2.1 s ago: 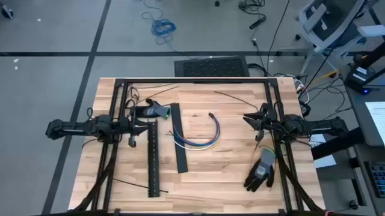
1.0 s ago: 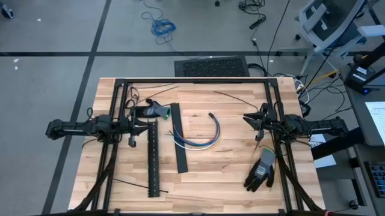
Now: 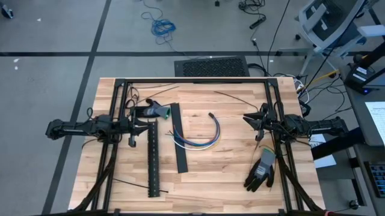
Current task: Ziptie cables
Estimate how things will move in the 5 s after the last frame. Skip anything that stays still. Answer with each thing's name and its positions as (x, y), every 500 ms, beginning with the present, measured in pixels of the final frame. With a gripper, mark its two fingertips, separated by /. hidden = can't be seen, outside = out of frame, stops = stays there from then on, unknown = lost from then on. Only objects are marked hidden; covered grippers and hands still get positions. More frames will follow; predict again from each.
robot's left gripper: (153, 126)/(153, 128) (153, 126)/(153, 128) (153, 126)/(153, 128) (153, 126)/(153, 128) (153, 126)/(153, 128) (153, 126)/(153, 128) (153, 126)/(153, 128) (150, 117)/(150, 119) (162, 119)/(162, 122) (175, 106)/(178, 112) (171, 102)/(175, 109)
robot's right gripper: (243, 117)/(243, 115) (243, 117)/(243, 115) (243, 117)/(243, 115) (243, 117)/(243, 115) (243, 116)/(244, 114) (258, 104)/(257, 101) (224, 114)/(224, 114) (218, 102)/(218, 102) (206, 113)/(208, 110) (227, 113)/(232, 105) (244, 102)/(253, 97)

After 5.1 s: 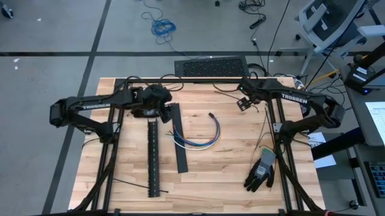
black zip tie: (238, 99) (237, 98) (236, 98) (234, 98) (227, 103) (220, 108) (207, 111) (193, 114) stops
robot's left gripper: (171, 101)/(175, 108) (175, 106)/(177, 113) (175, 107)/(178, 114) (177, 110)/(179, 117) (181, 114)/(182, 122) (195, 110)/(197, 117) (189, 105)/(190, 108) (191, 109)/(192, 113) (193, 109)/(193, 114) (193, 109)/(193, 113) (193, 110)/(193, 110)
robot's right gripper: (247, 102)/(256, 97) (247, 107)/(256, 102) (245, 107)/(249, 103) (244, 106)/(244, 106) (235, 112)/(235, 112) (225, 118)/(225, 118) (205, 114)/(205, 114) (196, 123)/(196, 123) stops

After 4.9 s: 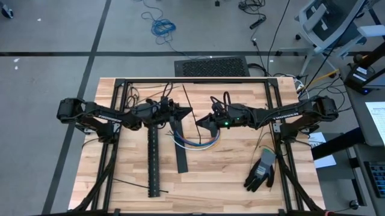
black zip tie: (193, 114) (193, 114) (193, 114) (194, 118) (197, 123) (200, 123) (197, 123) (201, 124) (204, 119) stops
robot's left gripper: (193, 110)/(193, 110) (193, 110)/(193, 110) (193, 110)/(193, 110) (193, 113)/(193, 113) (196, 129)/(196, 129) (202, 119)/(202, 119) (195, 122)/(195, 122) (198, 119)/(198, 119) (203, 114)/(203, 114) stops
robot's right gripper: (195, 122)/(195, 122) (195, 122)/(195, 122) (196, 124)/(196, 124) (203, 124)/(205, 120) (217, 127)/(219, 122) (216, 131)/(216, 126) (211, 135)/(207, 132) (212, 138)/(206, 135) (216, 137)/(208, 134) (218, 135)/(210, 132) (218, 135)/(211, 133)

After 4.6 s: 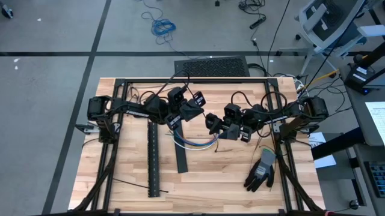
black zip tie: (205, 116) (205, 116) (205, 116) (205, 117) (204, 125) (201, 125) (200, 96) (199, 104) (200, 113) stops
robot's left gripper: (203, 113)/(203, 113) (202, 115)/(202, 115) (203, 115)/(203, 115) (203, 104)/(202, 104) (165, 60)/(160, 68) (164, 78)/(156, 87) (163, 92)/(155, 100) (186, 92)/(181, 96) (197, 111)/(194, 110) (199, 116)/(197, 114) (199, 116)/(197, 114)
robot's right gripper: (218, 135)/(210, 132) (217, 135)/(212, 133) (215, 134)/(214, 134) (215, 137)/(215, 137) (210, 149)/(210, 149) (200, 122)/(200, 122) (208, 89)/(208, 89) (207, 98)/(207, 98) stops

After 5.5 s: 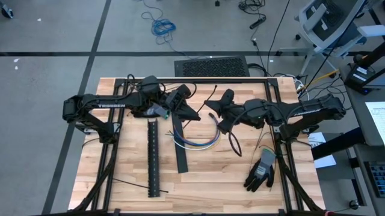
black zip tie: (196, 113) (196, 112) (196, 110) (201, 96) (195, 91) (190, 87) (189, 86) (191, 89) stops
robot's left gripper: (199, 120)/(198, 117) (200, 119)/(199, 119) (200, 116)/(200, 116) (202, 103)/(202, 103) (199, 93)/(199, 93) (197, 89)/(197, 89) (197, 88)/(197, 88) (197, 90)/(197, 90) (198, 93)/(198, 93) (202, 92)/(202, 92) (200, 90)/(200, 90)
robot's right gripper: (205, 102)/(205, 102) (205, 101)/(205, 101) (209, 94)/(209, 94) (214, 92)/(219, 85) (250, 67)/(255, 64) (215, 86)/(216, 82) (208, 77)/(208, 73) (204, 77)/(205, 72) (206, 71)/(207, 67) stops

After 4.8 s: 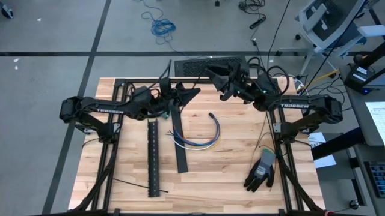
black zip tie: (193, 89) (193, 89) (195, 91) (196, 92) (197, 93) (196, 94) (195, 102) (199, 110) (197, 117) (195, 113) (194, 111)
robot's left gripper: (200, 91)/(200, 91) (201, 90)/(201, 90) (204, 94)/(204, 94) (203, 93)/(203, 93) (204, 95)/(204, 95) (204, 95)/(204, 95) (197, 86)/(196, 91) (177, 79)/(179, 89) (182, 108)/(181, 117) (188, 119)/(185, 122) (191, 130)/(187, 133)
robot's right gripper: (207, 70)/(207, 66) (208, 73)/(207, 68) (208, 73)/(207, 68) (208, 73)/(207, 68) (208, 73)/(207, 68) (207, 71)/(207, 71) (205, 76)/(205, 76) (206, 89)/(206, 89) (197, 91)/(197, 91) (195, 86)/(195, 86) (194, 88)/(194, 88)

